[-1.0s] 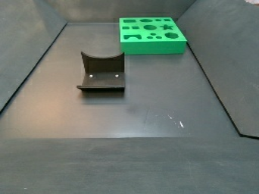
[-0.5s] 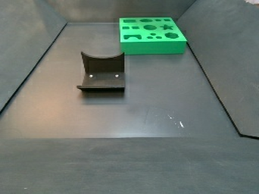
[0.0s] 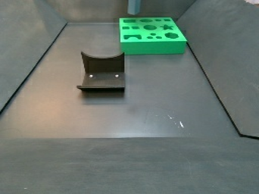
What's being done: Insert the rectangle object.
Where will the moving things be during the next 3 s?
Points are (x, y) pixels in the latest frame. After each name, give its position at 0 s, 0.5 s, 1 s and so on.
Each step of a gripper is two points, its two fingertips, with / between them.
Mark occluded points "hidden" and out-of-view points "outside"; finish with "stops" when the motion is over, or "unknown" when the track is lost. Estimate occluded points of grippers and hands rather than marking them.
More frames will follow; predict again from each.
blue rectangular peg: (134, 6) (135, 6) (136, 6) (135, 7) (132, 9) (131, 11) (131, 13)
robot gripper: outside outside outside outside (129, 3)/(129, 1) (128, 6)/(129, 4) (128, 12)/(129, 10)

